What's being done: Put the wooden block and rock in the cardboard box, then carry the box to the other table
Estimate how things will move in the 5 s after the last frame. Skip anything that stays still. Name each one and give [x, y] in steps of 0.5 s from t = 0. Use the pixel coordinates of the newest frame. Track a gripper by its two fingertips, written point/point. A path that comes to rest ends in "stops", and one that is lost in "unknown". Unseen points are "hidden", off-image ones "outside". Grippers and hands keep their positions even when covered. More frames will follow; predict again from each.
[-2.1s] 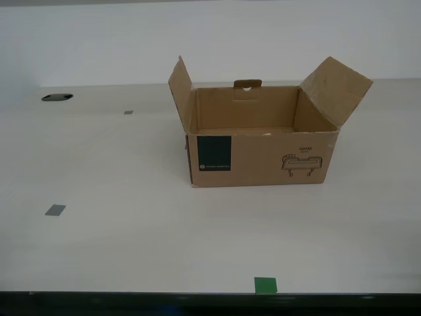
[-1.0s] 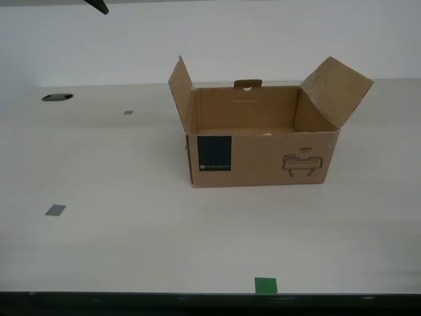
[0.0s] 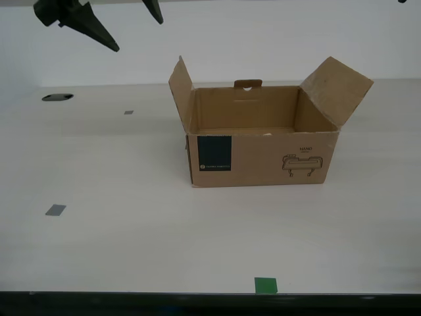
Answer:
left gripper: [118, 51]/[162, 23] [131, 49]/[171, 17] [131, 49]/[172, 18] [131, 48]/[172, 17] [130, 52]/[171, 22] [131, 54]/[172, 23] [138, 67]/[178, 38] [148, 75]/[187, 48] [159, 87]/[197, 63] [171, 104]/[209, 83] [176, 101]/[213, 80]
right gripper: [364, 0]/[400, 1] [361, 0]/[396, 3] [371, 32]/[408, 58] [358, 29]/[391, 54] [343, 30]/[374, 55] [330, 48]/[360, 70] [317, 69]/[346, 88] [309, 77]/[339, 95] [307, 78]/[337, 96] stops

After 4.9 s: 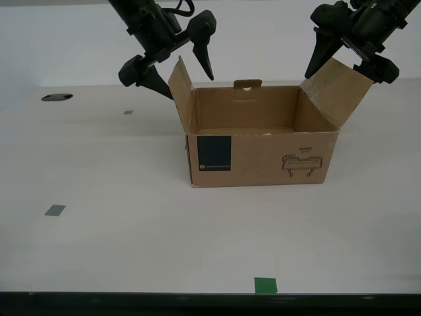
open cardboard box: [264, 130] [264, 130] [264, 130] [264, 130] [263, 130] [262, 131] [262, 113] [261, 95] [261, 85] stops
wooden block: [257, 144] [257, 144] [257, 144] [257, 144] [257, 144] [257, 143] [256, 130] [256, 116] [256, 109] stops
left gripper: [176, 101]/[212, 80] [177, 102]/[213, 81] [178, 102]/[214, 83] [178, 100]/[203, 87] [181, 102]/[196, 95] [185, 104]/[189, 102] [184, 86]/[188, 84] [182, 68]/[186, 66] [181, 57]/[185, 56] stops
right gripper: [306, 78]/[335, 96] [306, 85]/[336, 102] [306, 92]/[337, 108] [309, 94]/[321, 101] [310, 96]/[317, 100] [311, 97]/[315, 100] [316, 79]/[320, 82] [320, 61]/[324, 64] [323, 51]/[327, 54] stops

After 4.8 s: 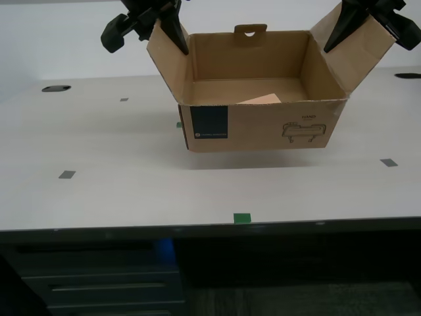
open cardboard box: [262, 85] [261, 84] [261, 84] [262, 80] [262, 77] [262, 69] [262, 64] stops
left gripper: [184, 56]/[187, 54] [184, 55]/[188, 53] [185, 54]/[189, 52] [190, 42]/[194, 40] [193, 33]/[197, 31] [187, 36]/[191, 34] stops
right gripper: [325, 52]/[329, 55] [325, 52]/[329, 55] [325, 53]/[329, 55] [328, 53]/[332, 56] [329, 54]/[333, 56] [325, 36]/[329, 39] [325, 25]/[329, 28] stops

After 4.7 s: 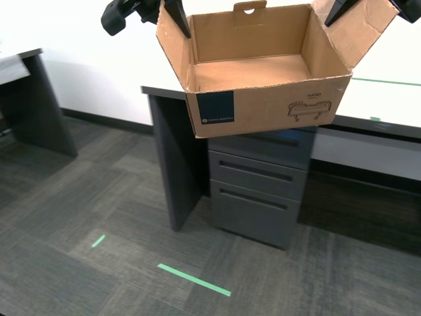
open cardboard box: [264, 65] [264, 64] [265, 64] [265, 64] [265, 63] [266, 63] [265, 63] [264, 64] [262, 60] [260, 56] [260, 54]
left gripper: [186, 39]/[190, 38] [187, 39]/[191, 37] [188, 38]/[192, 36] [189, 37]/[193, 35] [189, 36]/[193, 34] [190, 36]/[194, 34] [189, 37]/[193, 35] [186, 38]/[190, 36] [185, 30]/[189, 28] [185, 21]/[189, 19] [186, 17]/[190, 15]

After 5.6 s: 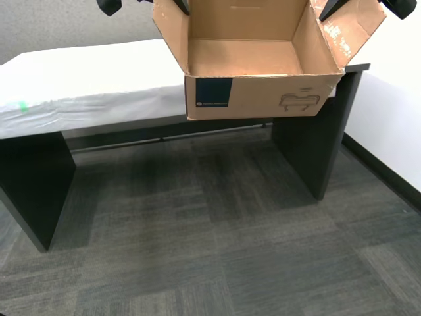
open cardboard box: [258, 51] [256, 51] [256, 52] [258, 54] [259, 57] [261, 59] [259, 60] [254, 65] [247, 73] [243, 71] [234, 71]
left gripper: [185, 17]/[189, 15] [185, 14]/[189, 12] [185, 13]/[189, 11] [186, 14]/[190, 12] [187, 16]/[191, 14] [187, 19]/[191, 17] [186, 17]/[190, 15] [176, 25]/[180, 23] [161, 45]/[165, 43] [158, 44]/[162, 42] [152, 49]/[156, 47]
right gripper: [320, 20]/[324, 23] [320, 22]/[324, 25] [321, 24]/[325, 26] [323, 26]/[327, 29] [325, 28]/[329, 31] [326, 31]/[330, 33] [326, 32]/[330, 35] [322, 34]/[326, 36] [313, 35]/[317, 37] [308, 33]/[312, 36] [297, 33]/[301, 36]

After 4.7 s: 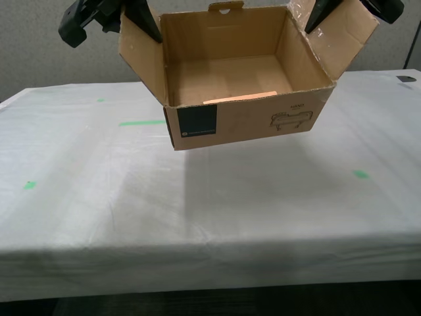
open cardboard box: [241, 70] [229, 72] [218, 79] [215, 83] [214, 86] [213, 89] [213, 90] [213, 89] [213, 89] [212, 89] [213, 93]
wooden block: [242, 107] [232, 107] hidden hidden hidden hidden hidden hidden hidden hidden [214, 116]
left gripper: [157, 44]/[161, 42] [148, 52]/[152, 50] [153, 62]/[156, 60] [154, 66]/[158, 64] [155, 68]/[158, 66] [155, 70]/[158, 69] stops
right gripper: [306, 32]/[310, 35] [291, 34]/[295, 37] [268, 42]/[272, 44] [262, 48]/[266, 50] [261, 54]/[264, 56] [260, 59]/[263, 61] [259, 60]/[263, 62] [259, 59]/[262, 61] [258, 59]/[261, 61] [258, 60]/[261, 62] [255, 56]/[269, 64]

